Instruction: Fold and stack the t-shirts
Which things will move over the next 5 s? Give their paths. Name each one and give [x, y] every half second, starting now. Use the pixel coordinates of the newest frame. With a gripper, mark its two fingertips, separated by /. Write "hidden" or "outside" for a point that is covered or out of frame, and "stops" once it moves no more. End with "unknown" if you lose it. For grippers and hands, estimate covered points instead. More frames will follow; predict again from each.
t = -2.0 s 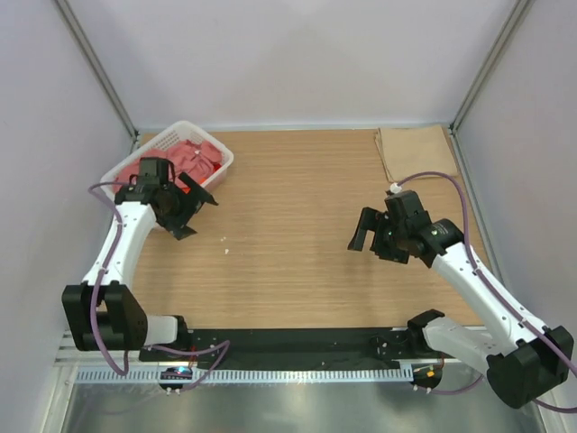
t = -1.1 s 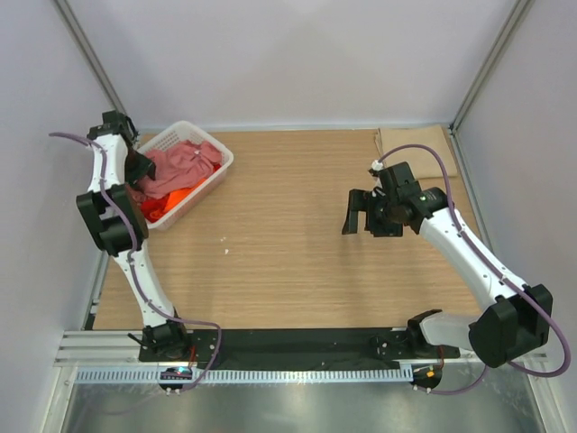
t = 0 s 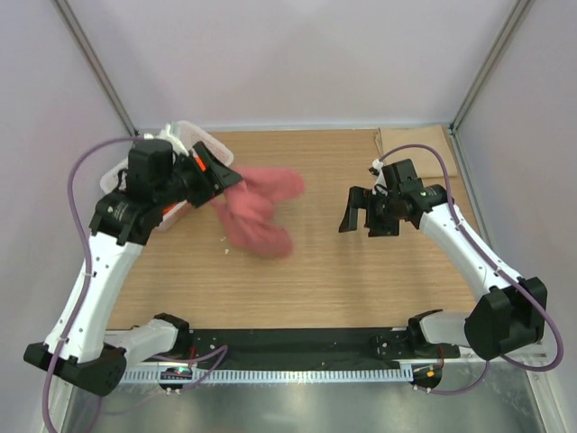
pink t-shirt: [257, 207] [286, 266] [288, 249] [290, 231] [348, 196] [341, 200] [301, 222] [301, 222] [301, 222] [301, 221] [299, 215]
robot's left gripper: [223, 187]/[240, 175] [222, 247]/[246, 232] [252, 257]/[263, 250] [253, 198]/[265, 191] [228, 201]/[250, 190] [209, 198]/[220, 191] [206, 212]/[227, 197] [251, 197]/[271, 189] [258, 198]/[274, 193] [267, 194]/[267, 194] [252, 166]/[252, 166]
robot's right gripper: [341, 230]/[368, 234] [320, 255]/[346, 256] [316, 261]/[323, 262] [334, 195]/[334, 195] [413, 121]/[413, 121] [248, 157]/[250, 157] [340, 162]/[362, 171] [391, 194]/[406, 207] [389, 208]/[406, 221] [390, 211]/[397, 215] [408, 181]/[408, 181]

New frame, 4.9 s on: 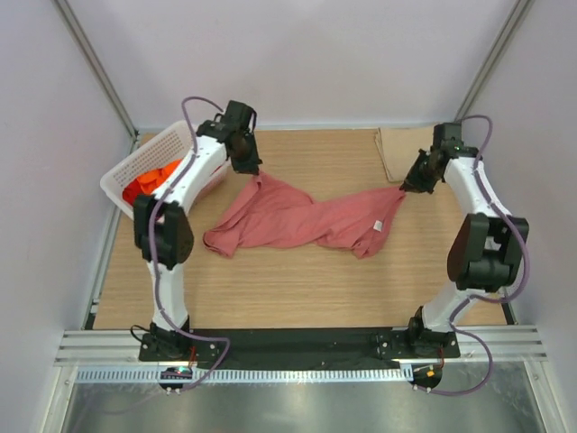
pink t-shirt: [302, 218] [280, 188] [276, 251] [303, 214] [311, 220] [314, 228] [316, 234] [316, 234] [322, 229] [343, 215] [357, 206]
robot's left gripper: [258, 173]/[258, 173] [180, 165]/[180, 165] [172, 174]/[172, 174] [211, 144]/[211, 144] [206, 167]/[206, 167] [232, 149]/[232, 149] [240, 148]/[240, 148] [241, 148]/[241, 148] [243, 149]/[243, 149] [256, 141]/[256, 141] [241, 172]/[263, 169]
robot's right gripper: [403, 190]/[403, 190] [436, 146]/[436, 146] [426, 176]/[426, 176] [411, 154]/[411, 154] [390, 275]/[390, 275] [372, 249]/[393, 262] [384, 217]/[395, 225] [382, 221]/[391, 227] [391, 223]/[391, 223] [423, 163]/[423, 163] [416, 182]/[416, 182]

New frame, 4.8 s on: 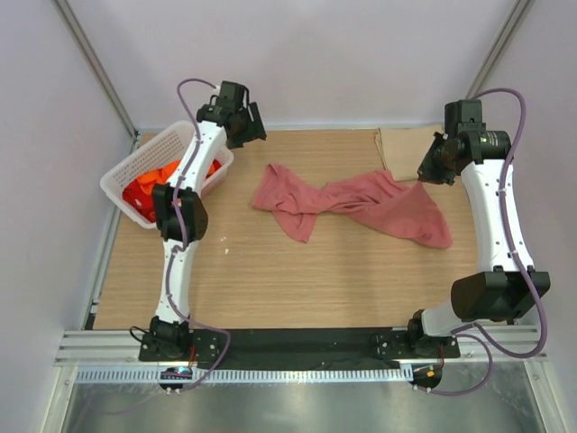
pink t-shirt: [357, 206] [358, 207] [358, 208] [358, 208] [358, 208] [358, 208] [361, 206] [332, 190] [307, 165] [295, 140] [323, 130]
robot's left gripper: [245, 146]/[265, 139] [288, 207]/[300, 209] [300, 232]/[311, 235] [301, 233]/[316, 238] [306, 236]/[317, 240] [310, 239]/[311, 240] [290, 217]/[290, 217] [197, 171]/[197, 171] [159, 153]/[159, 153] [164, 73]/[164, 73] [112, 80]/[112, 80]
robot's right gripper: [422, 179]/[422, 179] [401, 189]/[401, 189] [400, 193]/[400, 193] [398, 193]/[398, 193] [398, 193]/[398, 193] [399, 195]/[399, 195] [398, 191]/[398, 191] [405, 132]/[405, 132] [448, 79]/[448, 79] [468, 23]/[468, 23] [546, 26]/[546, 26]

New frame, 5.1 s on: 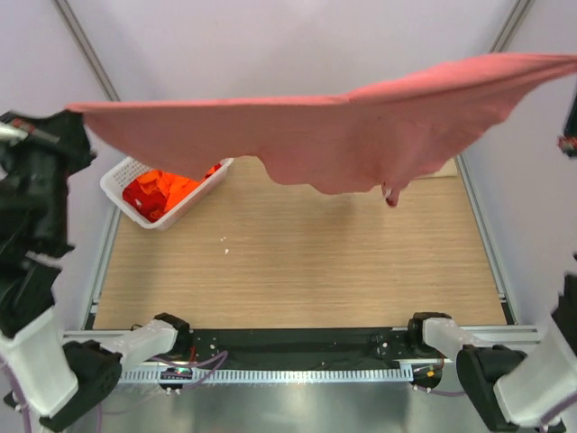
pink t-shirt: [334, 128] [335, 226] [311, 236] [314, 192] [314, 193] [310, 209] stops
robot's left gripper: [80, 103]/[80, 103] [137, 99]/[137, 99] [201, 145]/[201, 145] [205, 125]/[205, 125] [212, 131]/[212, 131] [195, 134]/[219, 130] [186, 221]/[204, 216] [193, 249]/[205, 242] [195, 257]/[207, 248] stops
robot's right gripper: outside [570, 33]/[570, 33] [420, 98]/[420, 98] [407, 75]/[407, 75] [401, 85]/[401, 85] [398, 119]/[417, 132] [377, 215]/[383, 218] [379, 262]/[389, 266] [377, 266]/[394, 273] [378, 289]/[391, 295] [375, 294]/[390, 300]

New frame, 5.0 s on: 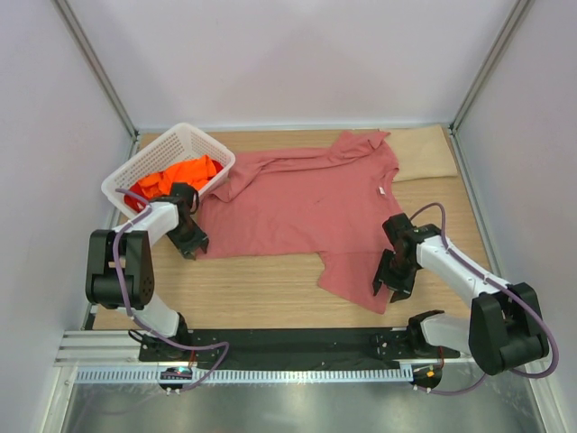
pink t-shirt: [310, 209] [310, 209] [310, 209] [309, 209] [308, 210] [311, 206] [311, 204] [309, 197] [304, 181] [309, 188] [307, 235]
white plastic basket: [168, 176] [168, 176] [168, 176] [168, 176] [168, 176] [160, 169] [157, 165] stops
robot's left gripper: [196, 258]/[204, 252] [197, 253]/[197, 253] [191, 246]/[191, 246] [184, 234]/[184, 234] [196, 239]/[196, 239] [201, 208]/[201, 208] [196, 203]/[196, 203] [196, 221]/[196, 221] [176, 159]/[176, 159] [133, 133]/[133, 133] [76, 147]/[76, 147]
robot's right gripper: [376, 294]/[391, 301] [375, 298]/[390, 305] [372, 299]/[386, 305] [372, 299]/[385, 305] [371, 301]/[381, 306] [373, 301]/[373, 301] [373, 294]/[373, 294] [373, 269]/[373, 269] [413, 176]/[413, 176] [470, 150]/[470, 150] [557, 171]/[557, 171]

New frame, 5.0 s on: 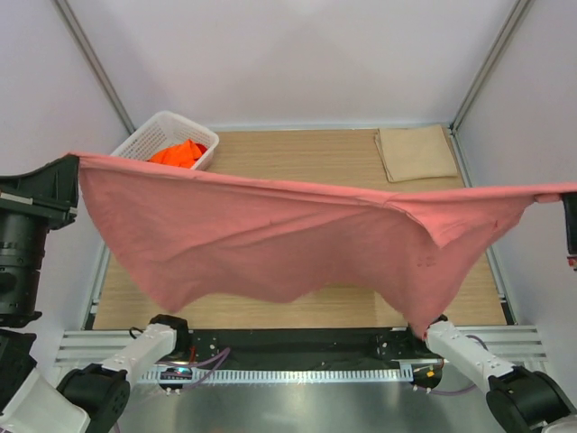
pink t-shirt: [307, 236] [303, 242] [318, 185] [319, 157] [311, 232] [298, 261] [304, 258] [302, 257] [300, 264] [298, 271] [298, 272]
robot's left gripper: [74, 148]/[74, 148] [176, 135]/[176, 135] [189, 126]/[189, 126] [135, 106]/[135, 106] [49, 133]/[49, 133] [163, 153]/[163, 153] [194, 180]/[194, 180] [193, 167]/[193, 167] [191, 185]/[191, 185] [190, 217]/[190, 217] [188, 222]/[188, 222]
robot's right gripper: [564, 175]/[564, 175] [429, 107]/[429, 107] [426, 102]/[426, 102] [486, 87]/[486, 87] outside [434, 122]/[434, 122] [391, 144]/[391, 144] [385, 133]/[385, 133] [386, 179]/[386, 179] [392, 219]/[392, 219] [388, 230]/[388, 230]

